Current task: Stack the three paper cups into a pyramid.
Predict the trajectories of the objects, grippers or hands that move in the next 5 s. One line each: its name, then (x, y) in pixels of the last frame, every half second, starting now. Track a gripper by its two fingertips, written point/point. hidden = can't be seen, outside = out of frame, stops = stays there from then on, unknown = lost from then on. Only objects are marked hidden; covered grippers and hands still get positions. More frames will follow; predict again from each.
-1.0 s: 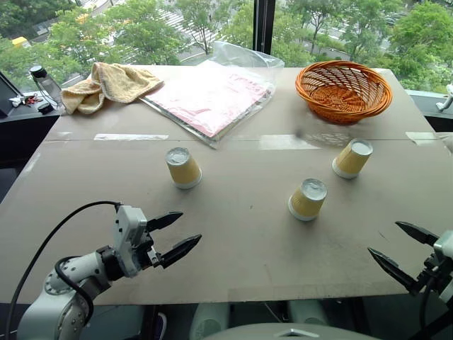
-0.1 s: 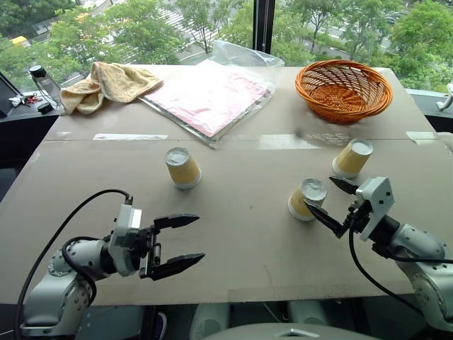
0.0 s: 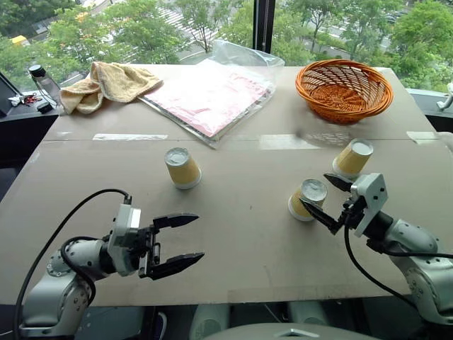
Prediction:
yellow paper cup: (307, 200) (297, 193) (286, 188) stops
yellow paper cup: (183, 168) (183, 168) (183, 168) (183, 168) (183, 168) (195, 169) (235, 176) (256, 186) stops
left gripper: (199, 216)/(205, 253) (199, 213)/(205, 249) (197, 210)/(205, 244) (168, 175)/(185, 196) (162, 149)/(183, 164) (184, 151)/(203, 164) (228, 156)/(243, 176) (253, 166)/(266, 188) (254, 169)/(267, 193) (244, 175)/(253, 202) (230, 179)/(234, 209)
right gripper: (323, 174)/(299, 198) (305, 170)/(287, 190) (288, 167)/(274, 186) (302, 164)/(285, 196) (315, 176)/(298, 219) (318, 180)/(300, 226) (326, 185)/(305, 227) (336, 188)/(311, 228) (340, 187)/(313, 225) (357, 168)/(327, 198) (375, 144)/(344, 161)

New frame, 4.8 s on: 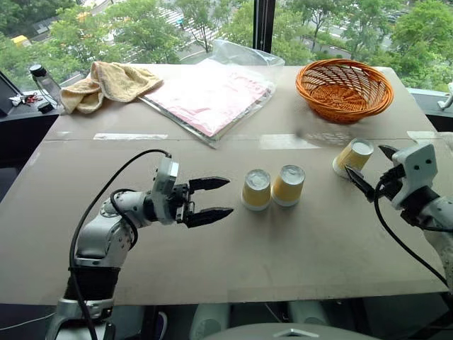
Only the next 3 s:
yellow paper cup: (352, 159) (351, 157) (350, 156) (316, 151) (282, 160) (279, 162) (280, 163)
left gripper: (230, 181)/(234, 209) (229, 177)/(234, 208) (228, 174)/(234, 207) (199, 175)/(205, 205) (173, 188)/(176, 216) (165, 164)/(165, 194) (169, 165)/(168, 190)
right gripper: (378, 146)/(344, 165) (371, 142)/(343, 154) (365, 137)/(343, 143) (328, 129)/(306, 144) (286, 132)/(269, 157) (281, 134)/(262, 166) (321, 113)/(295, 149)

